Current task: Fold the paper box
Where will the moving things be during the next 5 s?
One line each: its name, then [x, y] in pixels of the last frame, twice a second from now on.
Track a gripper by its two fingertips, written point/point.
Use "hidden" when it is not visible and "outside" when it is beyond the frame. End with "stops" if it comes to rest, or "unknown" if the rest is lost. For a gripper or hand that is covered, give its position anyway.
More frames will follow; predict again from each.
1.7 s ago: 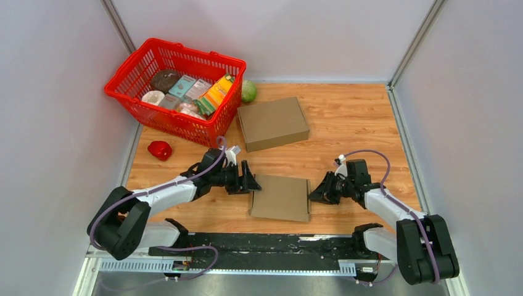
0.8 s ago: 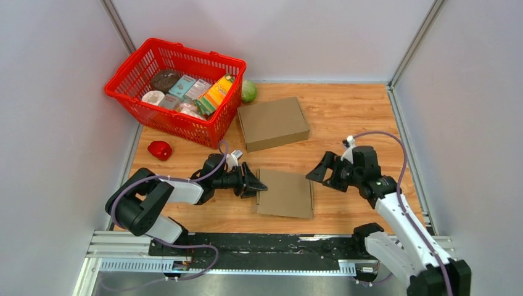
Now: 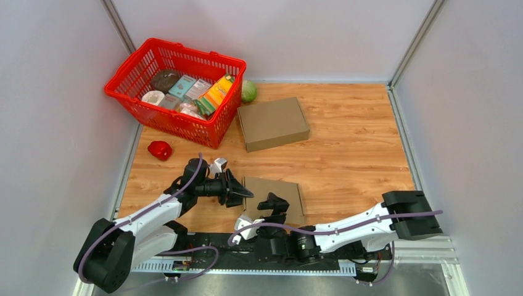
small brown cardboard box: [274, 200] [274, 198] [272, 195] [272, 193] [276, 202] [279, 210] [279, 210] [279, 211] [274, 207] [270, 200] [269, 197]
robot's left gripper: [250, 199]/[252, 194] [248, 200]/[250, 194] [237, 194]/[243, 186] [216, 194]/[224, 192] [233, 175]/[240, 177] [244, 176]/[250, 179] [251, 179]/[254, 181] [253, 184]/[255, 184] [251, 183]/[251, 183] [241, 178]/[241, 178] [240, 179]/[240, 179]
robot's right gripper: [261, 214]/[271, 193] [262, 205]/[269, 195] [267, 202]/[271, 196] [265, 193]/[268, 185] [268, 205]/[271, 199] [267, 206]/[271, 200] [268, 205]/[271, 199] [268, 206]/[272, 200] [265, 204]/[269, 198] [257, 195]/[262, 188] [268, 194]/[284, 178]

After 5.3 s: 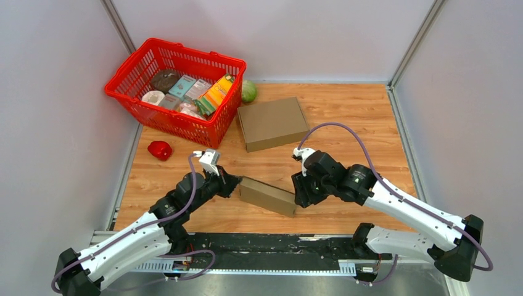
robot's right gripper: [296, 201]/[306, 196] [299, 199]/[303, 197] [297, 196]/[300, 195] [296, 196]/[296, 196] [295, 196]/[295, 196] [295, 196]/[295, 196] [297, 196]/[300, 196] stops

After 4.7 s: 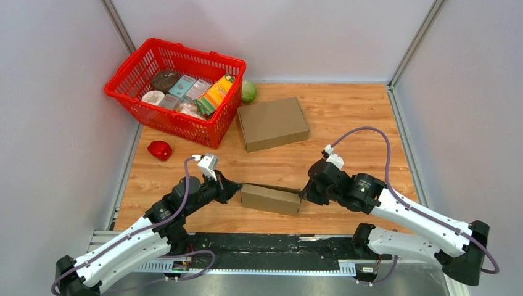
robot's left gripper: [241, 184]/[241, 184] [242, 185]/[242, 185] [243, 185]/[243, 185] [243, 184]/[243, 184] [242, 184]/[242, 184] [241, 184]/[241, 184] [244, 185]/[244, 185] [243, 187]/[247, 189] [246, 190]/[249, 191] [244, 187]/[248, 188] [260, 190]/[261, 191]
robot's right gripper: [301, 195]/[302, 195] [304, 194]/[304, 194] [303, 197]/[308, 198] [290, 190]/[308, 203] [287, 178]/[295, 201] [287, 180]/[293, 201] [286, 182]/[291, 198] [286, 183]/[290, 198] [288, 185]/[290, 198] [292, 192]/[293, 198] [291, 192]/[292, 197]

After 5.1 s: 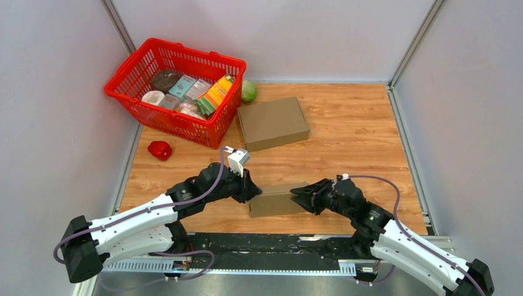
small brown cardboard box: [279, 200] [279, 201] [279, 201] [279, 202] [278, 203] [278, 203] [276, 205] [277, 205] [284, 202] [291, 197] [291, 198]
robot's left gripper: [260, 190]/[261, 191] [261, 194]/[261, 194] [261, 194]/[262, 194] [246, 188]/[251, 190] [248, 196]/[248, 196] [246, 198]/[246, 198] [237, 201]/[248, 202] [244, 210]/[254, 210] [258, 214]/[262, 215] [257, 206]/[266, 210] [258, 164]/[267, 168]
robot's right gripper: [291, 192]/[292, 198] [296, 191]/[311, 201] [305, 189]/[313, 191] [304, 191]/[308, 192] [304, 190]/[308, 191] [304, 189]/[307, 190] [302, 190]/[305, 190] [303, 190]/[305, 190] [308, 185]/[311, 186] [314, 183]/[322, 190] [314, 184]/[321, 189]

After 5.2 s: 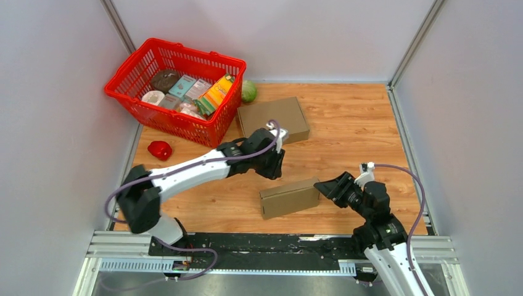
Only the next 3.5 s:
small brown cardboard box: [290, 199] [290, 201] [290, 200] [302, 194] [322, 190] [329, 190] [329, 190] [334, 161]
robot's left gripper: [275, 172]/[280, 174] [284, 181]/[288, 183] [288, 186]/[291, 188] [293, 178]/[296, 180] [296, 172]/[304, 177] [293, 172]/[302, 177] [307, 172]/[312, 176] [336, 145]/[338, 146]
robot's right gripper: [315, 185]/[322, 190] [323, 198]/[336, 205] [304, 200]/[304, 200] [296, 183]/[297, 183] [329, 162]/[344, 168] [341, 179]/[357, 198] [329, 192]/[340, 211] [333, 168]/[336, 180]

